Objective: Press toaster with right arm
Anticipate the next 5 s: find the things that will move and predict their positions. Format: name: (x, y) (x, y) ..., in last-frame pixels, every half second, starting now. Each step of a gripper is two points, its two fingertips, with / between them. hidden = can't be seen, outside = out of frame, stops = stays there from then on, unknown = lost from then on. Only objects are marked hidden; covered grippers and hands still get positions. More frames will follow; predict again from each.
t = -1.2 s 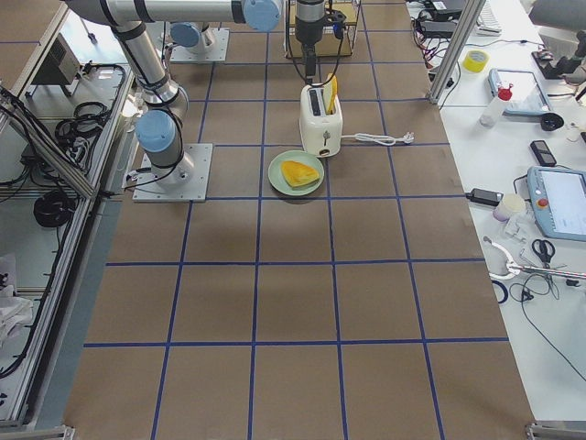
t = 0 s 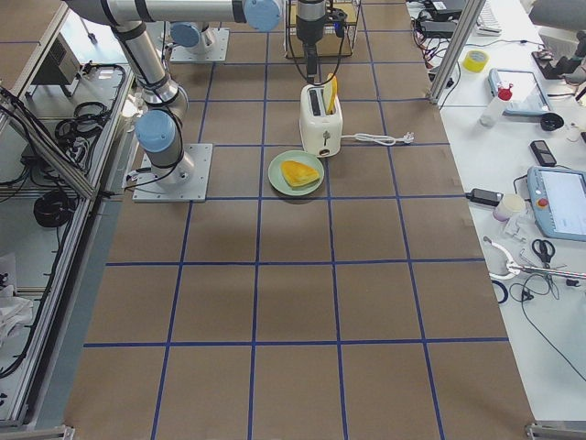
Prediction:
robot gripper: (310, 77)/(313, 77) (311, 78)/(314, 78) (311, 79)/(314, 79) (312, 82)/(314, 82) (312, 84)/(315, 84) (313, 92)/(316, 92) (315, 106)/(318, 106) (318, 121)/(321, 121) (320, 133)/(323, 133) (322, 142)/(324, 142) (322, 144)/(325, 144)

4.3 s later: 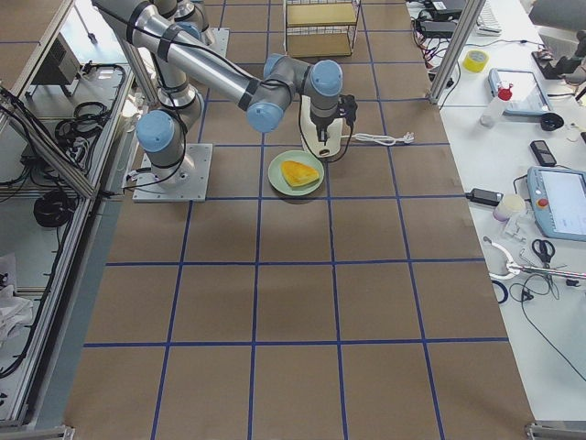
toaster lever: (327, 136) (327, 138) (327, 141) (327, 144) (327, 147) (327, 150) hidden hidden hidden hidden (329, 137)
robot gripper: (321, 141)/(324, 141) (322, 144)/(325, 144) (323, 146)/(326, 146) (323, 148)/(326, 148) (323, 151)/(326, 151) (323, 153)/(326, 153) (325, 152)/(328, 152) (327, 149)/(330, 149) (327, 137)/(330, 137) (323, 116)/(326, 116) (319, 97)/(321, 97)

